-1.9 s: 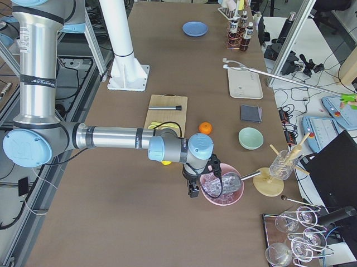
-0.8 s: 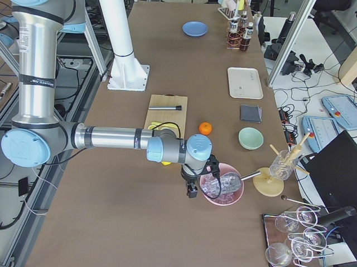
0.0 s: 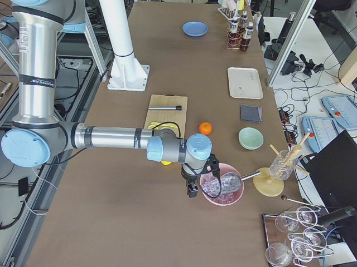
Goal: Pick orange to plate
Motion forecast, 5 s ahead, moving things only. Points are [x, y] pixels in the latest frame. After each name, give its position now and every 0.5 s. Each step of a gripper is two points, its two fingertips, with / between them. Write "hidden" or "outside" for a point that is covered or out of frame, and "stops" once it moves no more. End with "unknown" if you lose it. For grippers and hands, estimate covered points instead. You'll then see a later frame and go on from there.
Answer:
robot's left gripper: outside outside/[194, 0] outside outside/[194, 0] outside/[195, 3] [197, 5]/[196, 10] [197, 11]/[196, 14] [197, 16]/[196, 20] [196, 21]/[195, 24] [195, 23]/[194, 26] [196, 25]/[196, 26]
robot's right gripper: [184, 174]/[189, 193] [184, 174]/[189, 193] [184, 174]/[188, 193] [184, 174]/[188, 193] [183, 173]/[188, 192] [185, 168]/[190, 187] [187, 166]/[193, 184] [187, 165]/[193, 183] [186, 164]/[192, 182] [185, 163]/[192, 181] [187, 164]/[195, 181]

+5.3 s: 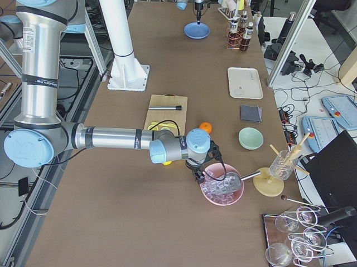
blue plate: [197, 30] [202, 35] [200, 51] [195, 61] [191, 69] [186, 76] stops
orange: [205, 128] hidden [205, 128] [205, 128] [205, 128] [205, 128] [207, 119] [209, 111] [202, 100] [192, 86] [184, 75]
robot's left gripper: [197, 26]/[197, 26] [200, 29]/[200, 29] [197, 45]/[197, 45] [189, 60]/[189, 61] [185, 66]/[185, 67] [182, 69]/[182, 69] [181, 67]/[183, 70] [185, 62]/[188, 66] [198, 46]/[201, 49] [205, 37]/[206, 41] [205, 36]/[207, 39]
robot's right gripper: [189, 163]/[197, 179] [193, 149]/[200, 164] [199, 131]/[205, 146] [200, 120]/[206, 133] [203, 122]/[209, 134] [203, 122]/[209, 134] [204, 124]/[208, 132] [207, 111]/[211, 120] [202, 85]/[204, 94] [188, 72]/[189, 80] [184, 71]/[185, 78]

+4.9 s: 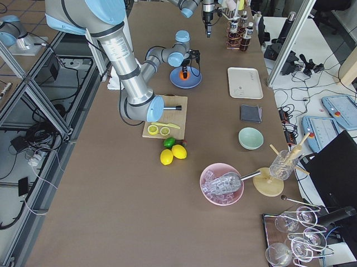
robot's left gripper: [205, 36]/[207, 39] [205, 36]/[207, 39] [205, 36]/[207, 39] [206, 35]/[207, 38] [210, 12]/[210, 15] outside/[207, 3] outside/[205, 3] outside/[202, 2] stops
robot's right gripper: [184, 71]/[185, 78] [184, 71]/[185, 79] [184, 73]/[185, 80] [189, 70]/[190, 79] [205, 83]/[206, 95] [210, 126]/[213, 142] [203, 152]/[206, 170] [200, 161]/[203, 179] [199, 165]/[201, 183] [196, 167]/[199, 186] [195, 168]/[199, 187]

